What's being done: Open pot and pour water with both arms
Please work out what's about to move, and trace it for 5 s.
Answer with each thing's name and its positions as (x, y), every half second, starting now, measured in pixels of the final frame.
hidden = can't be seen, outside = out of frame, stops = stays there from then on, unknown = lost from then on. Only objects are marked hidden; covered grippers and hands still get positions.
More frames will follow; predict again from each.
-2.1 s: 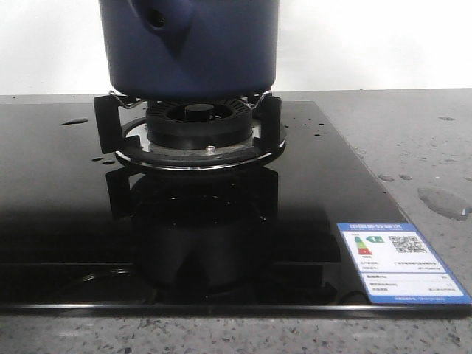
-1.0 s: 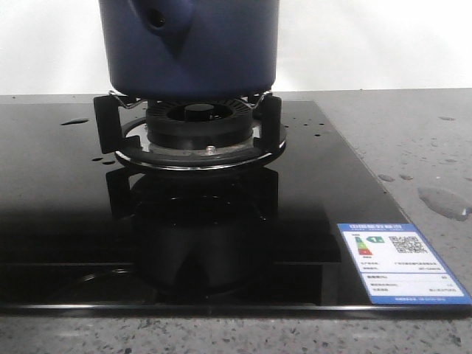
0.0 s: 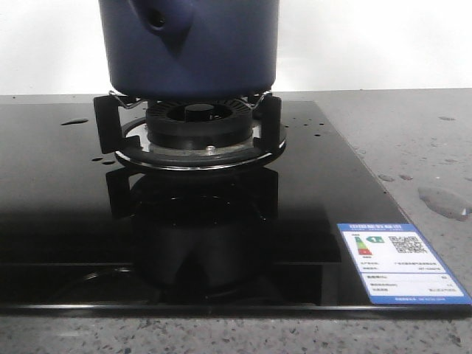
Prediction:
light blue ribbed bowl: hidden (442, 54) (437, 70) (429, 96) (429, 106) stops

